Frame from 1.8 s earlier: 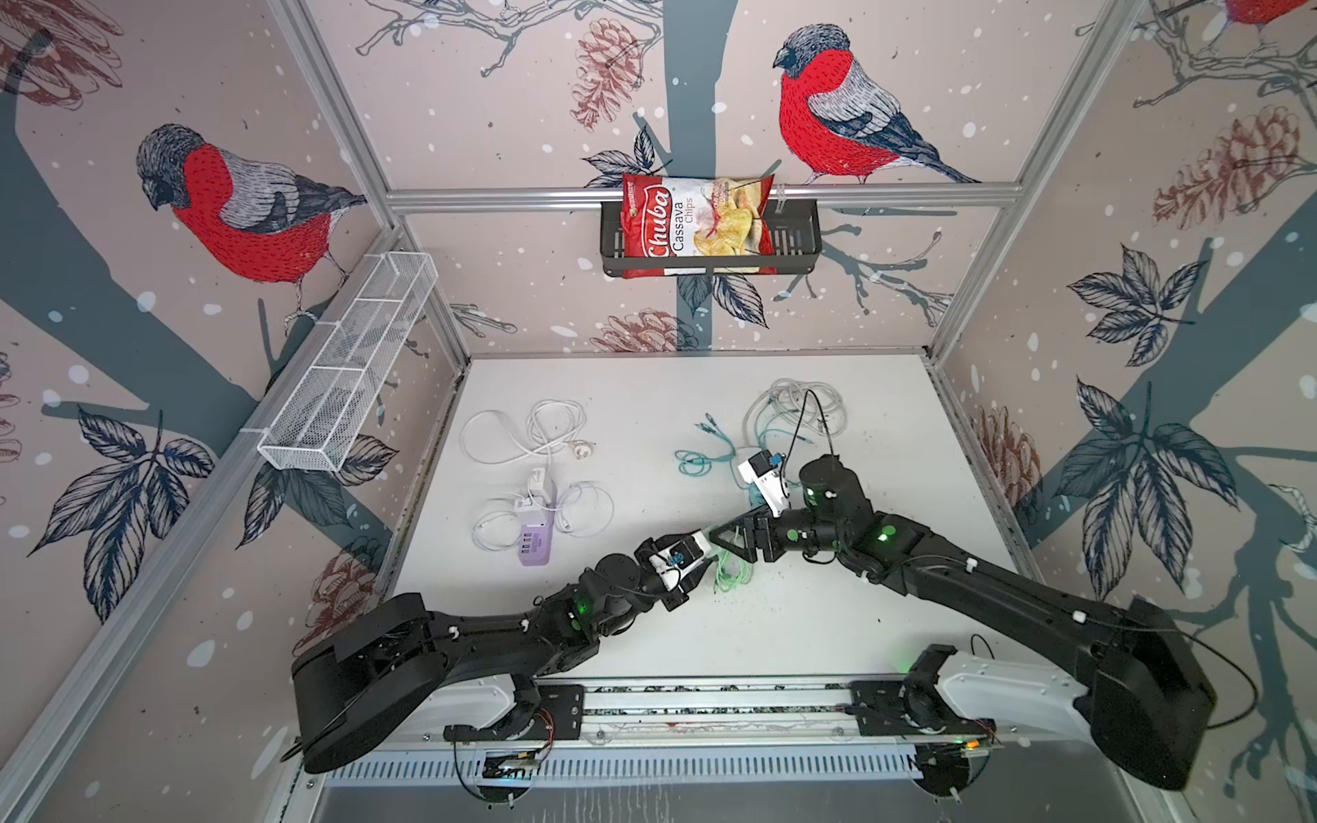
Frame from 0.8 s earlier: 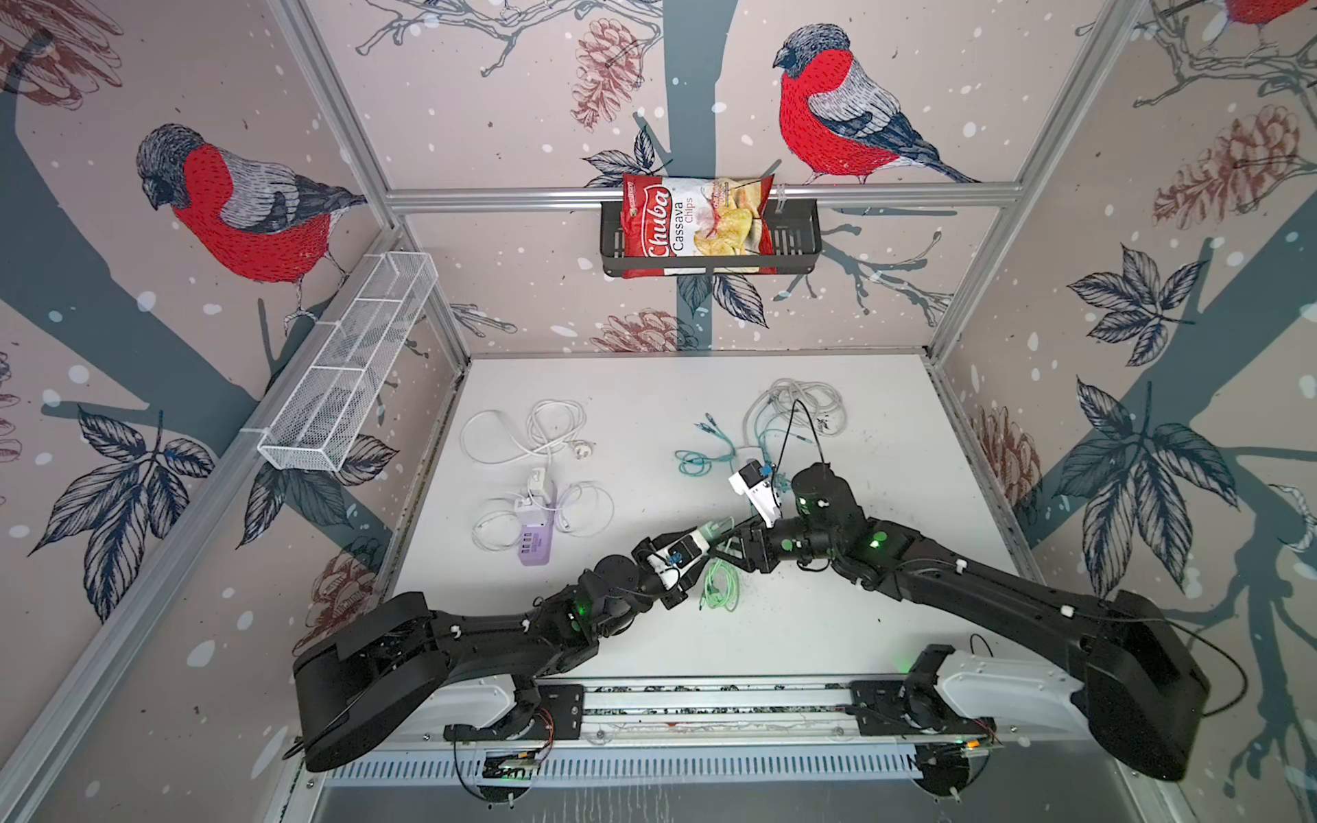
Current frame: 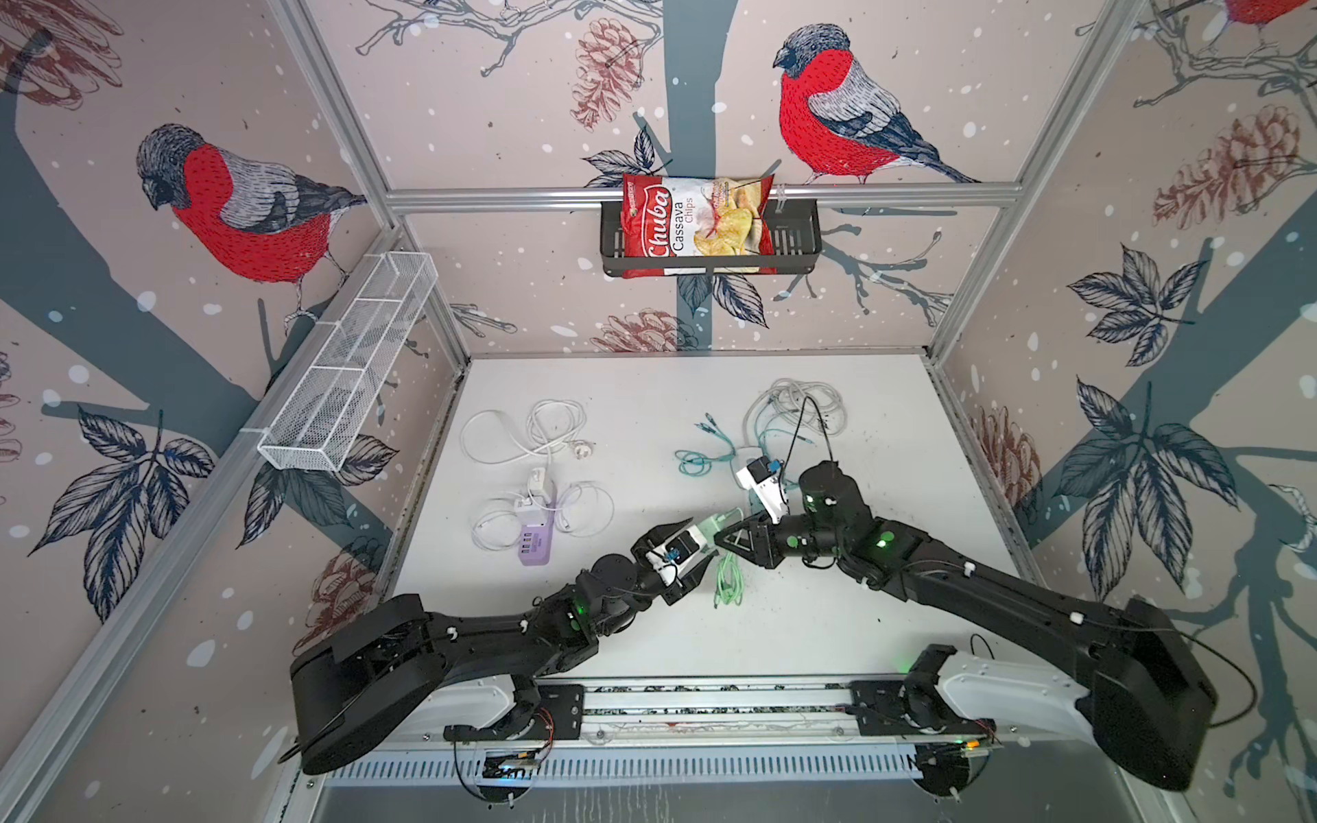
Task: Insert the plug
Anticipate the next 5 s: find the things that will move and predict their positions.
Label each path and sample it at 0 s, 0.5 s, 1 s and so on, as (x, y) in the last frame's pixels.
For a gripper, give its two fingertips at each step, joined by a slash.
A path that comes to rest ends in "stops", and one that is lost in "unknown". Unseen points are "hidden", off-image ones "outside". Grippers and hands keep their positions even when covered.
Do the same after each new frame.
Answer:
green plug with cable: (720, 551) (770, 541) (796, 541) (820, 536) (794, 536) (766, 539) (738, 542) (762, 541) (798, 539) (798, 539) (817, 510)
white and blue power strip: (757, 492) (757, 492) (757, 492) (757, 492) (742, 482) (724, 470) (705, 457) (698, 459) (694, 465) (690, 467) hidden
teal cable: (710, 449) (710, 449) (726, 449) (745, 451) (729, 447) (709, 442) (689, 437) (694, 436) (706, 436) (706, 438) (692, 435)
robot's left gripper: (691, 520)/(714, 550) (666, 488)/(697, 514) (707, 425)/(729, 441) (714, 422)/(732, 432) (703, 424)/(721, 434) (655, 426)/(679, 433) (635, 453)/(660, 456) (718, 442)/(741, 448) (730, 412)/(751, 414) (716, 418)/(736, 418) (739, 424)/(754, 428)
robot's right gripper: (716, 539)/(723, 534) (767, 532)/(775, 531) (808, 540)/(819, 544) (823, 511)/(834, 516) (781, 513)/(790, 517) (712, 525)/(722, 527) (697, 507)/(706, 508) (788, 523)/(798, 526) (805, 518)/(814, 522) (801, 522)/(811, 525) (807, 504)/(816, 507)

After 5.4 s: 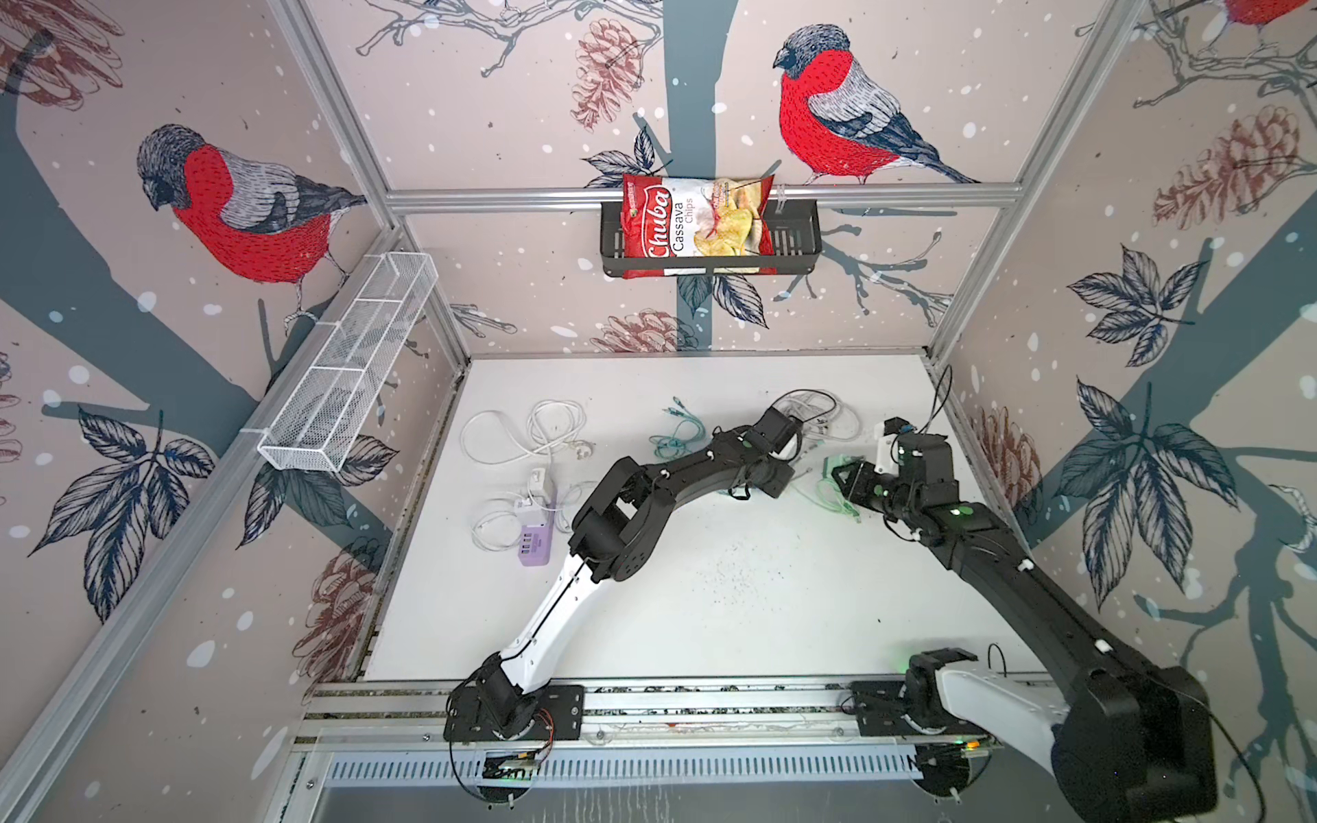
green plug with cable: (836, 481) (836, 483) (803, 492) (763, 504) (736, 509) (726, 510) (723, 510) (717, 509) (707, 508) (695, 507) (684, 505)
white and blue power strip: hidden (759, 516) (737, 510) (709, 503) (693, 499) (687, 496) (684, 492) (679, 487) (673, 482) (668, 477) (665, 473)
coiled grey-white power cord: (819, 422) (819, 446) (818, 455) (817, 461) stops
robot's left gripper: (769, 475)/(779, 482) (747, 526)/(757, 535) (724, 525)/(737, 537) (665, 509)/(682, 516) (642, 510)/(662, 516) (626, 511)/(650, 517) (622, 512)/(646, 517) (617, 511)/(642, 516) (614, 512)/(639, 516) (592, 514)/(623, 517) (582, 514)/(618, 516)
robot's right gripper: (834, 472)/(845, 476) (847, 467)/(858, 471) (797, 491)/(809, 492) (748, 490)/(757, 489) (708, 485)/(718, 481) (701, 491)/(711, 485) (697, 491)/(707, 485) (691, 492)/(700, 486) (680, 488)/(689, 481) (674, 485)/(688, 477) (670, 478)/(697, 462)

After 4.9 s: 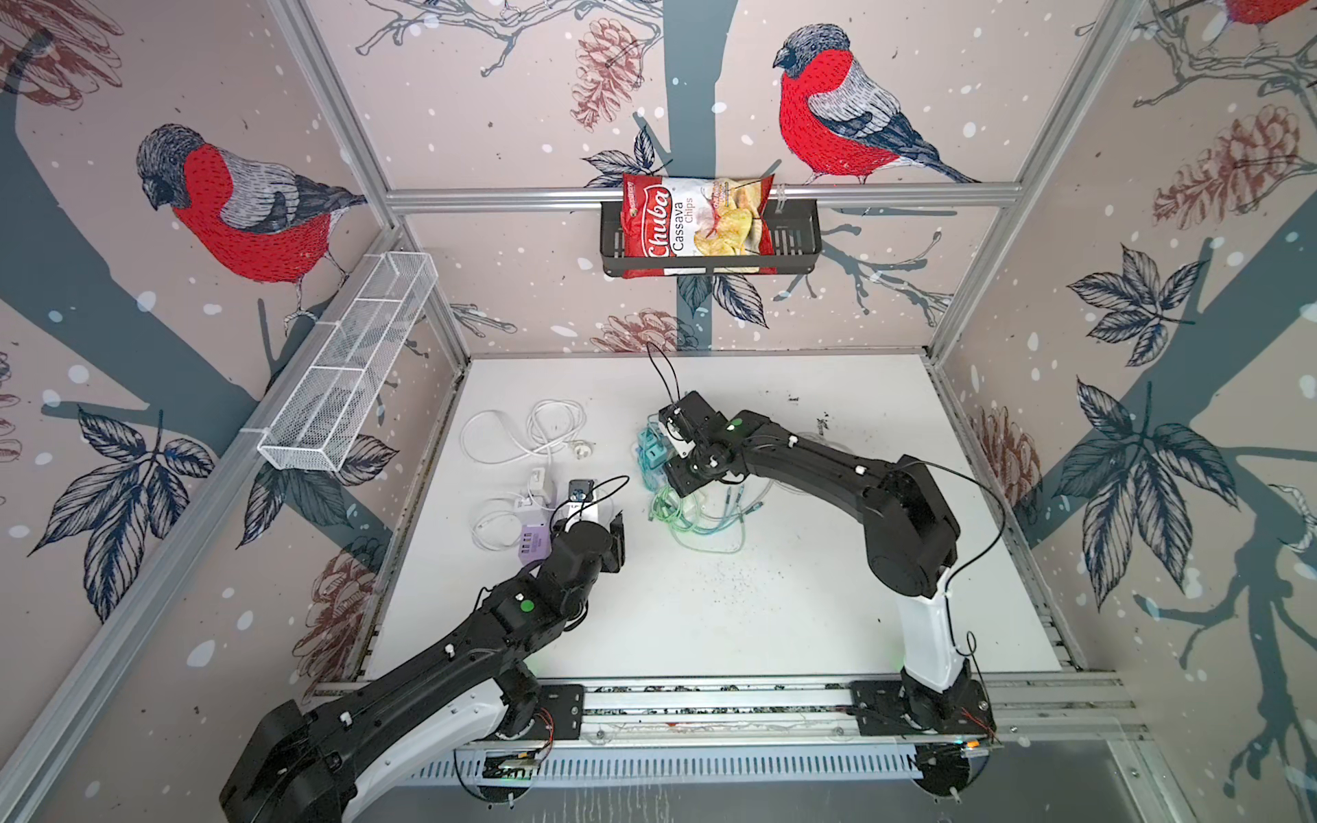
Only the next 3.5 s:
robot's left gripper: (585, 515)/(619, 517) (547, 495)/(603, 490) (480, 479)/(535, 458) (486, 483)/(539, 466) (495, 482)/(548, 469) (504, 487)/(556, 480) stops
robot's right gripper: (670, 483)/(696, 467) (705, 446)/(738, 435) (814, 400)/(865, 413) (889, 407)/(939, 435) (905, 446)/(958, 470) (878, 473)/(931, 486) (885, 451)/(937, 467) (883, 464)/(936, 482)

